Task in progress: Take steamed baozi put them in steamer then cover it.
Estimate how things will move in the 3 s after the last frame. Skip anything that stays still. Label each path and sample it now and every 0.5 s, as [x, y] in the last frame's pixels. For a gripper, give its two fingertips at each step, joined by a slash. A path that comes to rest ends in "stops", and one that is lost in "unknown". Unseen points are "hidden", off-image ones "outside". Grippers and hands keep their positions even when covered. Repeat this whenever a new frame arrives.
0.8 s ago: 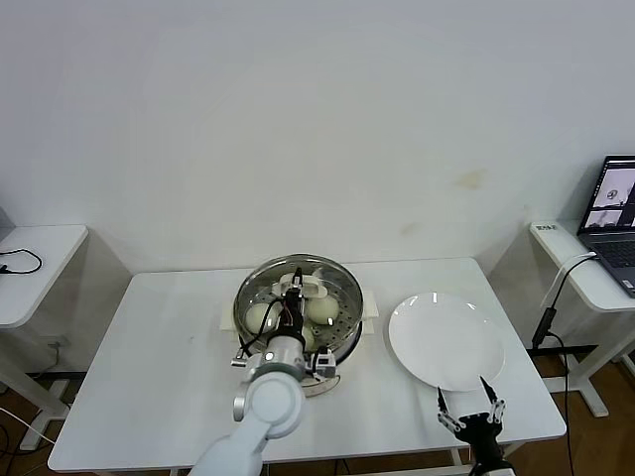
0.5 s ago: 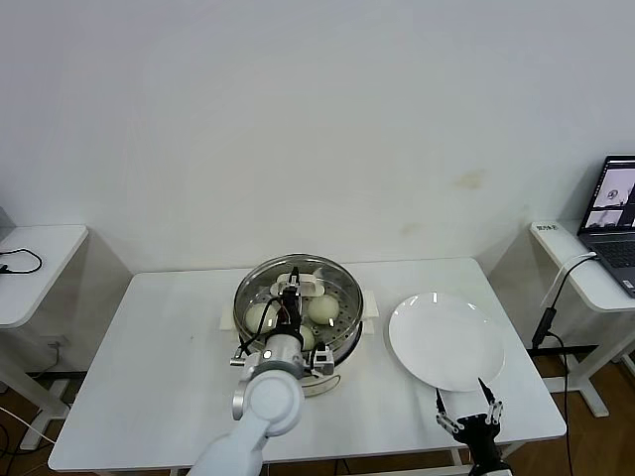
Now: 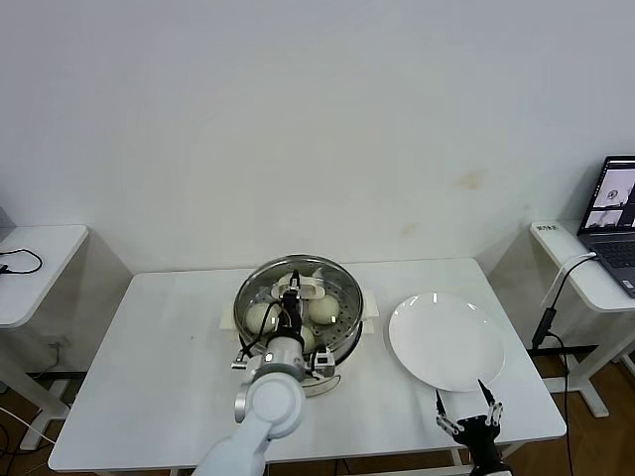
robot's left gripper: [296, 271]/[296, 273] [298, 272]/[299, 275] [296, 267]/[300, 284] [269, 269]/[285, 297] [164, 314]/[210, 330] [134, 381]/[183, 380] [134, 404]/[182, 398]
robot's right gripper: [478, 381]/[438, 390] [475, 381]/[435, 391] [476, 381]/[436, 391] [475, 384]/[436, 393] [472, 386]/[432, 396] [464, 391]/[423, 402] [449, 396]/[408, 407]

